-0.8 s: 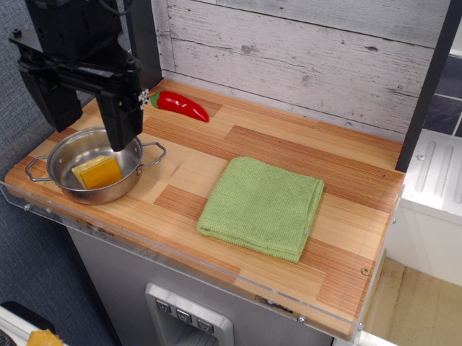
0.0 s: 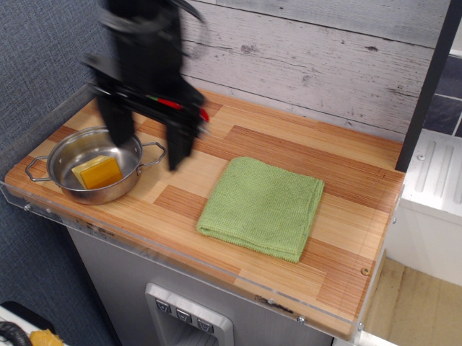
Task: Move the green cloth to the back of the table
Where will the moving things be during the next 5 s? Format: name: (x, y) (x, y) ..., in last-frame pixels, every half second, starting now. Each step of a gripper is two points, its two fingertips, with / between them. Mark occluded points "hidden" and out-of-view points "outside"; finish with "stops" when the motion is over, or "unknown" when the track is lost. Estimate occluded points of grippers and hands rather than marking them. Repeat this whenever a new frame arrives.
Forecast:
green cloth: (262, 208) (262, 208) (262, 208) (262, 207) (263, 200) (273, 194) (288, 183) (302, 171) (316, 159) (314, 156) (308, 145)
black robot gripper: (120, 145)/(175, 170) (165, 177)/(201, 193) (211, 209)/(227, 215) (230, 222)/(239, 225) (243, 222)/(253, 222) (273, 220)/(282, 216) (294, 209)/(302, 203) (311, 194)/(319, 188) (328, 180)/(335, 174) (324, 176)/(333, 167) (310, 160)/(329, 138)

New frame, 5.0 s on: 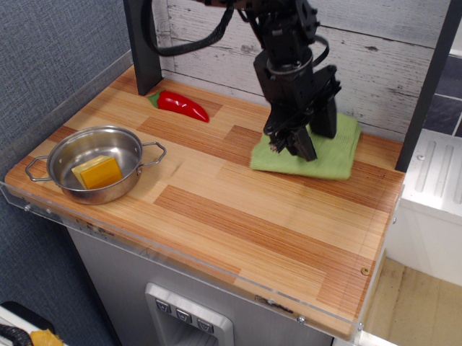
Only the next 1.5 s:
black robot gripper: (310, 160)/(329, 138) (296, 149)/(329, 126) (271, 133)/(320, 118) (241, 133)/(302, 138)

